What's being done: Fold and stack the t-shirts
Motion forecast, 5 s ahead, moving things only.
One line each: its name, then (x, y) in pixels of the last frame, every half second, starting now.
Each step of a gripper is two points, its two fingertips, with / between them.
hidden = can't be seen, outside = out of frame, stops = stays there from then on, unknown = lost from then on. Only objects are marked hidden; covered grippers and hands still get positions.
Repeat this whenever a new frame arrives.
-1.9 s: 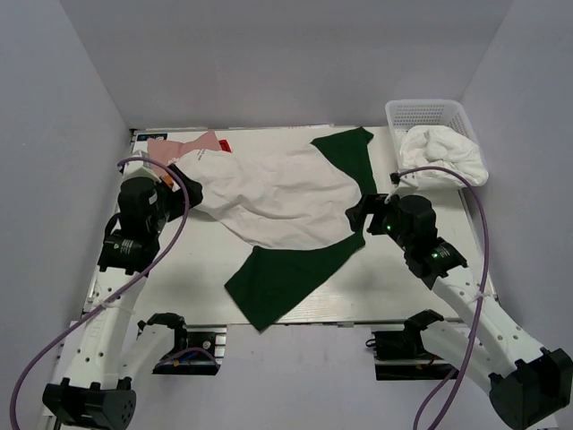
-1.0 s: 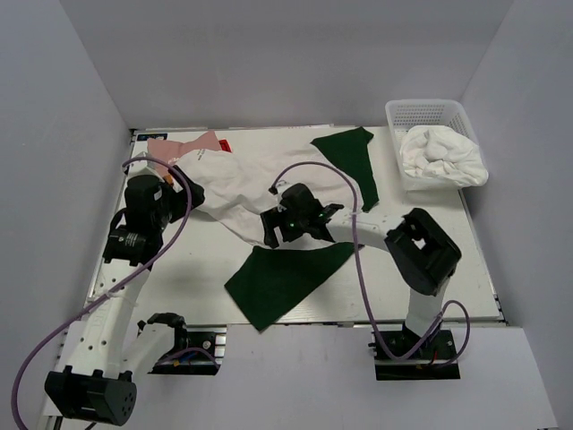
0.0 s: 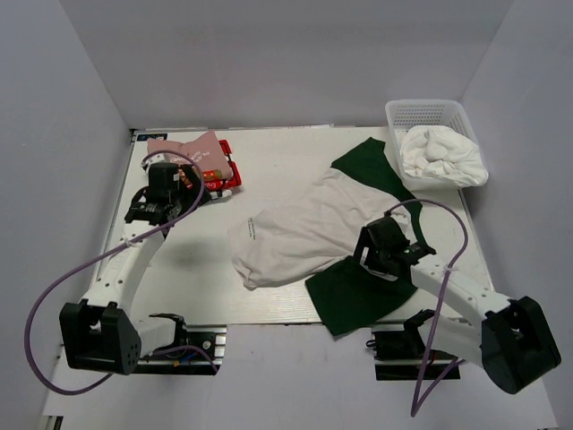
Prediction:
white t-shirt with green sleeves: (338, 238) (338, 238) (338, 238) (338, 238) (338, 238) (338, 238) (338, 235) (336, 223) (334, 212) (332, 203) (332, 188)
stack of folded t-shirts: (192, 167) (192, 167) (191, 165) (183, 155) (177, 149) stops
robot's left gripper: (182, 210)/(207, 194) (191, 212)/(214, 199) (185, 212)/(208, 200) (166, 193)/(189, 182) (157, 186)/(179, 174) (193, 207)/(215, 193) (246, 273)/(270, 267) (254, 268)/(254, 268) (250, 218)/(250, 218) (245, 223)/(245, 223) (244, 204)/(244, 204)
robot's right gripper: (356, 258)/(382, 266) (341, 236)/(367, 237) (341, 223)/(367, 224) (339, 219)/(366, 221) (340, 219)/(367, 221) (350, 231)/(377, 237) (369, 272)/(396, 282) (355, 246)/(381, 254) (338, 216)/(365, 216) (315, 287)/(339, 274) (345, 245)/(345, 245)

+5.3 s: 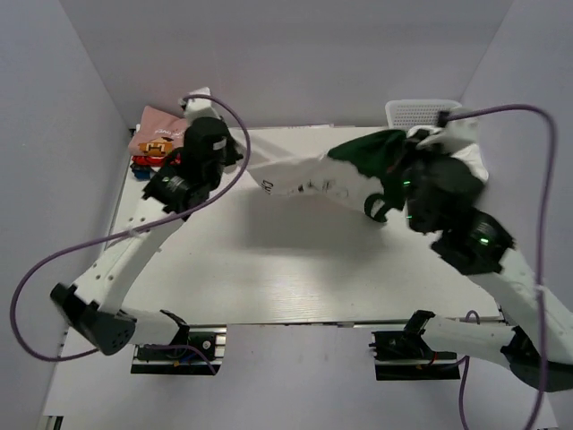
white t-shirt with green sleeves: (333, 171) (308, 149) (315, 203) (320, 241) (322, 244) (324, 241) (327, 236) (330, 232) (330, 232) (326, 233) (321, 234)
robot's left gripper: (229, 140)/(229, 140) (115, 127)/(115, 127) (190, 119)/(190, 119) (227, 183)/(252, 176) (222, 229)/(249, 221) (246, 249)/(248, 248) (225, 227)/(225, 227) (239, 254)/(264, 251) (249, 254)/(264, 257) (232, 255)/(232, 255) (198, 284)/(217, 277)
robot's right gripper: (400, 136)/(400, 136) (567, 50)/(567, 50) (476, 15)/(476, 15) (353, 128)/(374, 123) (342, 199)/(370, 199) (351, 251)/(377, 257) (360, 237)/(385, 246) (361, 233)/(386, 241) (361, 233)/(387, 240) (365, 232)/(390, 240) (367, 231)/(393, 238)

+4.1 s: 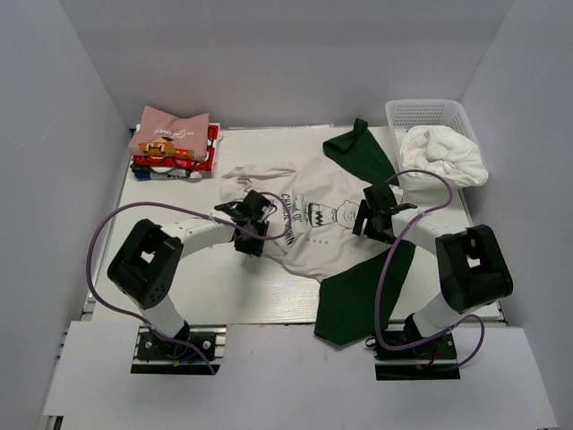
white t-shirt with green sleeves: (330, 232) (325, 233) (321, 234) (316, 236) (316, 236) (316, 236) (316, 236) (316, 235) (312, 230) (310, 219) (311, 211)
robot's left gripper: (252, 253)/(259, 254) (226, 256)/(226, 256) (190, 291)/(221, 279) (213, 251)/(243, 244) (220, 213)/(234, 209) (231, 207)/(237, 206) (224, 215)/(237, 212) (232, 207)/(232, 207) (206, 165)/(206, 165) (209, 165)/(220, 161) (203, 199)/(228, 188)
robot's right gripper: (361, 233)/(387, 240) (366, 232)/(391, 239) (367, 231)/(393, 238) (365, 219)/(392, 224) (366, 232)/(393, 235) (368, 232)/(395, 236) (367, 232)/(394, 236) (367, 232)/(394, 236) (366, 227)/(393, 232) (365, 206)/(391, 210) (359, 200)/(386, 202)

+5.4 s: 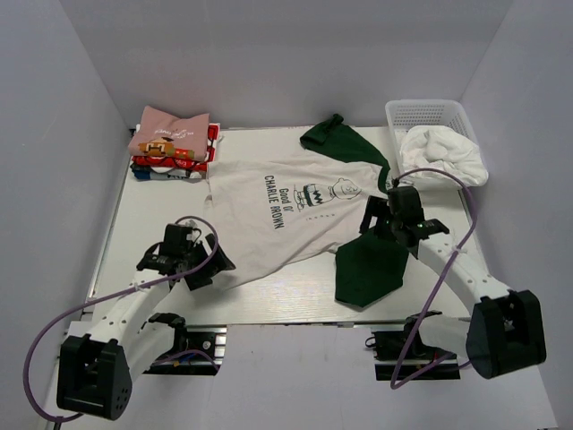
white t-shirt with green sleeves: (311, 211) (311, 211) (310, 206) (307, 176) (310, 148) (322, 175) (309, 131) (304, 104) (308, 166) (308, 221) (308, 223)
robot's left gripper: (213, 280)/(234, 266) (216, 282)/(229, 273) (231, 270)/(231, 270) (228, 206)/(228, 206) (161, 118)/(161, 118) (111, 98)/(111, 98) (192, 64)/(192, 64) (160, 52)/(160, 52) (204, 219)/(204, 219) (194, 277)/(212, 263) (195, 277)/(218, 259)
robot's right gripper: (362, 226)/(388, 232) (366, 247)/(393, 256) (370, 280)/(396, 293) (383, 224)/(383, 224) (492, 92)/(492, 92) (562, 63)/(562, 63) (423, 29)/(423, 29) (481, 4)/(481, 4) (401, 207)/(401, 207) (389, 266)/(404, 273) (382, 258)/(408, 270)

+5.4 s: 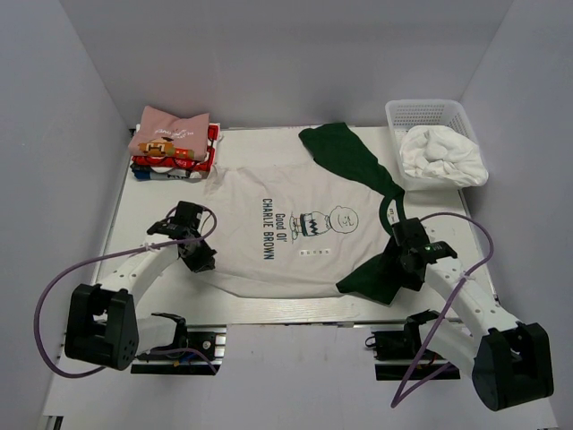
white t-shirt with green sleeves: (308, 223) (308, 221) (311, 214) (311, 208) (311, 208) (310, 211) (309, 216) (310, 210) (311, 205) stops
robot's left gripper: (212, 266)/(212, 266) (212, 259)/(212, 259) (211, 238)/(211, 238) (197, 228)/(220, 212) (217, 221)/(218, 220) (209, 233)/(209, 233) (193, 282)/(193, 282) (197, 240)/(197, 240) (190, 214)/(208, 200) (196, 214)/(219, 198) (194, 223)/(218, 207)
robot's right gripper: (381, 272)/(403, 284) (385, 272)/(385, 272) (386, 227)/(386, 227) (379, 202)/(379, 202) (379, 208)/(379, 208) (394, 219)/(394, 219) (407, 269)/(407, 269) (397, 221)/(397, 221) (373, 181)/(388, 187) (359, 204)/(384, 211) (343, 192)/(366, 199)

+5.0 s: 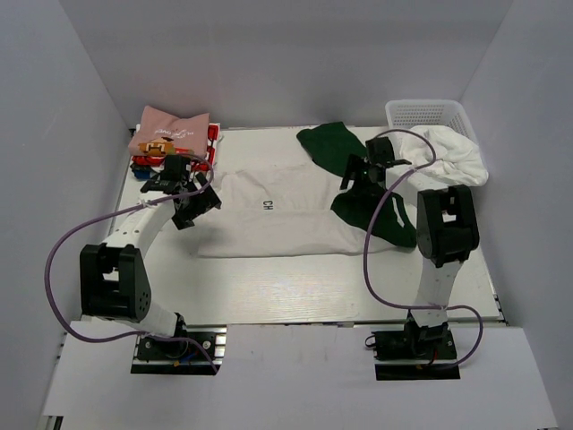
white t-shirt with green sleeves: (311, 203) (311, 203) (309, 214) (306, 232) (304, 241) (304, 241) (304, 241) (304, 241) (305, 241) (305, 243) (303, 248)
robot's left gripper: (194, 223)/(218, 207) (202, 214)/(225, 199) (228, 225)/(250, 213) (210, 271)/(234, 255) (197, 212)/(220, 194) (182, 203)/(204, 187) (183, 220)/(203, 206) (193, 215)/(197, 213) (198, 213)/(198, 213) (192, 210)/(192, 210) (186, 216)/(186, 216)
robot's right gripper: (341, 188)/(364, 195) (330, 155)/(351, 162) (353, 219)/(377, 228) (351, 254)/(374, 264) (349, 188)/(376, 193) (327, 129)/(352, 129) (317, 142)/(339, 140) (319, 151)/(332, 150) (326, 152)/(326, 152) (345, 142)/(345, 142) (379, 172)/(379, 172)

